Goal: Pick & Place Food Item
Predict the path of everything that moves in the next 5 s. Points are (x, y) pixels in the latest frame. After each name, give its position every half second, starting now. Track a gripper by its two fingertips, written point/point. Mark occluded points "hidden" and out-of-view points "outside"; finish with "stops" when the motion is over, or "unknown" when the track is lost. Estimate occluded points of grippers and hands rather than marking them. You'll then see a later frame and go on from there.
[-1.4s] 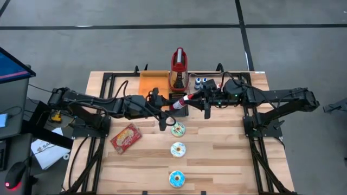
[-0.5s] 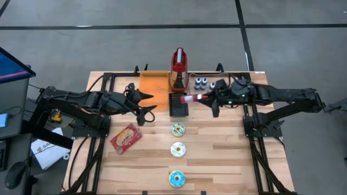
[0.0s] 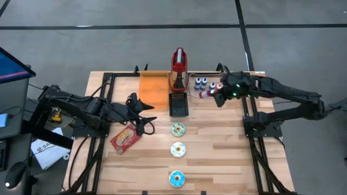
robot's left gripper: (154, 108)/(157, 117) (155, 109)/(157, 118) (154, 113)/(156, 122) (157, 118)/(159, 127) (157, 118)/(159, 127) (157, 118)/(159, 127) (157, 118)/(159, 127) (157, 118)/(159, 127) (157, 118)/(159, 127) (153, 124)/(154, 133) (122, 127)/(129, 133)
robot's right gripper: (211, 95)/(214, 93) (206, 85)/(209, 83) (204, 88)/(206, 86) (204, 91)/(206, 89) (203, 91)/(205, 89) (203, 91)/(205, 89) (204, 95)/(207, 94) (202, 95)/(207, 93) (202, 93)/(208, 91) (204, 87)/(209, 85) (203, 90)/(207, 88)

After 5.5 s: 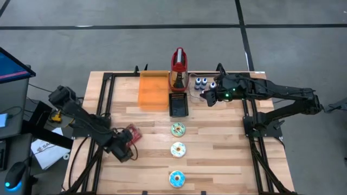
red food box: (126, 138) (126, 137) (130, 133) (141, 122) (150, 88) (155, 89) (156, 91) (157, 93) stops
robot's left gripper: (123, 141)/(129, 149) (125, 143)/(130, 149) (126, 140)/(127, 141) (139, 130)/(139, 130) (149, 92)/(149, 92) (153, 92)/(153, 92) (151, 83)/(155, 84) (150, 86)/(152, 89) (146, 117)/(146, 122) (160, 128)/(163, 135) (167, 124)/(172, 130)
robot's right gripper: (200, 95)/(204, 93) (200, 94)/(204, 93) (200, 95)/(203, 93) (199, 97)/(203, 95) (199, 96)/(203, 94) (199, 95)/(203, 93) (199, 96)/(203, 93) (196, 119)/(200, 118) (185, 131)/(189, 130) (196, 126)/(199, 124) (200, 126)/(203, 123)

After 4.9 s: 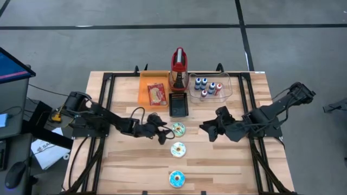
green frosted donut: (178, 129) (178, 129) (178, 129) (178, 129) (178, 129) (178, 127) (177, 116) (176, 101) stops
robot's left gripper: (167, 124)/(171, 130) (172, 122)/(177, 128) (171, 121)/(176, 127) (172, 122)/(176, 129) (174, 124)/(178, 129) (176, 125)/(178, 128) (174, 110)/(176, 113) (174, 96)/(175, 99) (175, 95)/(176, 98) (176, 95)/(177, 98) (175, 92)/(177, 96)

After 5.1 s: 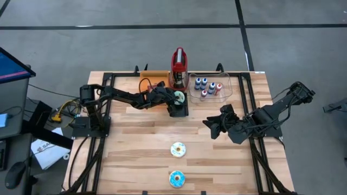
white frosted donut: (178, 150) (178, 150) (178, 150) (178, 150) (178, 150) (178, 150) (178, 150) (178, 150) (182, 131) (179, 107) (178, 102)
robot's left gripper: (175, 92)/(177, 97) (176, 92)/(178, 97) (180, 100)/(181, 106) (175, 136)/(173, 144) (178, 139)/(176, 148) (181, 141)/(180, 149) (180, 141)/(178, 149) (180, 143)/(179, 148) (183, 130)/(183, 134) (177, 97)/(179, 101) (177, 97)/(178, 101)
robot's right gripper: (203, 121)/(207, 118) (203, 121)/(207, 118) (203, 121)/(207, 118) (203, 118)/(206, 115) (196, 123)/(199, 120) (196, 128)/(199, 124) (196, 129)/(199, 125) (196, 129)/(199, 125) (196, 128)/(199, 124) stops

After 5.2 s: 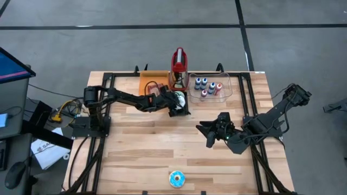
blue frosted donut: (177, 179) (177, 179) (177, 179) (177, 179) (177, 179) (177, 179) (177, 179) (177, 179) (176, 179) (180, 163) (184, 133)
robot's left gripper: (177, 96)/(178, 101) (177, 97)/(179, 102) (175, 94)/(178, 100) (174, 93)/(177, 99) (177, 110)/(177, 117) (172, 156)/(169, 165) (181, 170)/(178, 180) (180, 168)/(176, 178) (178, 171)/(176, 178) (182, 164)/(181, 169) (184, 124)/(185, 128)
robot's right gripper: (196, 125)/(200, 122) (196, 125)/(199, 122) (196, 125)/(199, 122) (196, 125)/(200, 121) (196, 125)/(200, 122) (196, 127)/(199, 124) (198, 137)/(200, 133) (199, 140)/(201, 136) (199, 140)/(202, 135) (200, 138)/(202, 134) (202, 133)/(204, 128)

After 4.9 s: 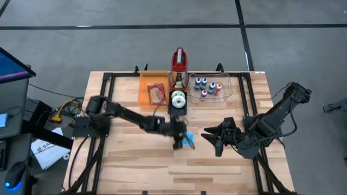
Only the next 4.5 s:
blue frosted donut: (186, 140) (175, 102) (176, 107) (177, 111) stops
robot's left gripper: (186, 133)/(187, 138) (172, 97)/(174, 101) (176, 98)/(177, 102) (177, 96)/(178, 100) (179, 120)/(179, 125) (161, 118)/(160, 122) (145, 115)/(144, 120) (139, 118)/(138, 123) (138, 114)/(138, 119) (139, 114)/(139, 120)
robot's right gripper: (201, 134)/(204, 130) (202, 126)/(205, 122) (200, 120)/(203, 116) (200, 119)/(203, 116) (200, 119)/(203, 116) (200, 119)/(204, 115) (202, 115)/(205, 112) (203, 114)/(206, 111) (200, 117)/(204, 114) (191, 109)/(191, 104)

